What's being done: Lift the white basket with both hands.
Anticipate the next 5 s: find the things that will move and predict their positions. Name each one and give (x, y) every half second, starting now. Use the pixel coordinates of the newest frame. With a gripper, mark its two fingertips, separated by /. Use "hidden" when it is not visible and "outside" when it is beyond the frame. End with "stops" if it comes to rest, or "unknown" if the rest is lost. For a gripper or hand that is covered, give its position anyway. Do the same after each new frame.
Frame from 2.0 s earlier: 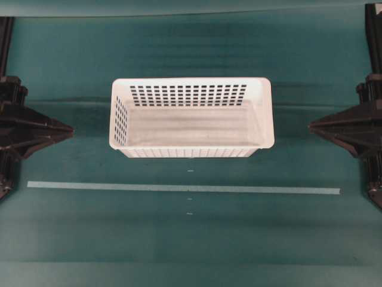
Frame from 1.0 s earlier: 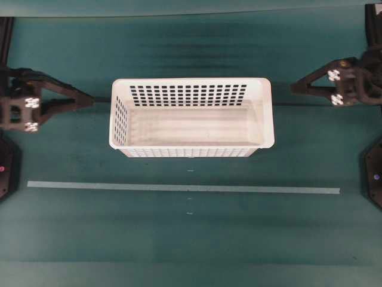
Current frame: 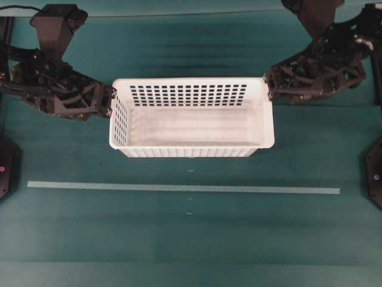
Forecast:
white perforated plastic basket: (192, 117) (192, 117) (192, 117) (192, 117) (192, 117) (193, 117) (193, 117) (193, 116) (192, 114) (191, 123) (189, 145)
robot's left gripper: (110, 108)/(110, 108) (114, 107)/(122, 108) (104, 110)/(140, 112) (109, 118)/(147, 117) (116, 123)/(152, 123) (122, 123)/(153, 122) (136, 122)/(138, 122) (136, 122)/(138, 122) (135, 117)/(137, 117) (136, 125)/(137, 125) (132, 150)/(133, 150)
robot's right gripper: (288, 98)/(290, 98) (265, 99)/(295, 97) (255, 101)/(295, 102) (241, 107)/(281, 107) (236, 115)/(273, 118) (238, 117)/(270, 119) (251, 119)/(259, 120) (250, 119)/(258, 120) (253, 119)/(261, 120) (252, 125)/(260, 125) (250, 150)/(258, 151)

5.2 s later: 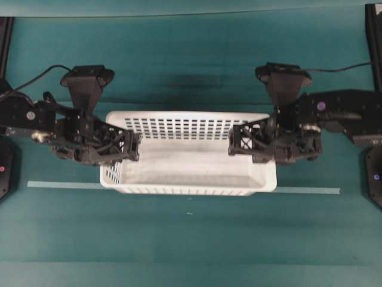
white perforated plastic basket: (189, 153) (189, 163) (190, 173) (190, 175) (190, 175) (194, 175) (199, 175) (197, 175) (193, 175) stops
robot's left gripper: (131, 158)/(132, 158) (130, 174)/(131, 174) (133, 183)/(134, 183) (133, 185)/(134, 185) (133, 184)/(134, 184) (134, 184)/(135, 184) (127, 182)/(155, 188) (120, 179)/(151, 186) (100, 171)/(131, 177) (107, 160)/(129, 174) (95, 142)/(100, 167)
robot's right gripper: (249, 159)/(257, 159) (250, 170)/(258, 170) (252, 177)/(260, 177) (250, 178)/(259, 178) (250, 176)/(258, 176) (250, 177)/(258, 177) (230, 176)/(268, 176) (229, 176)/(267, 176) (232, 173)/(269, 174) (244, 159)/(277, 155) (261, 155)/(270, 129)

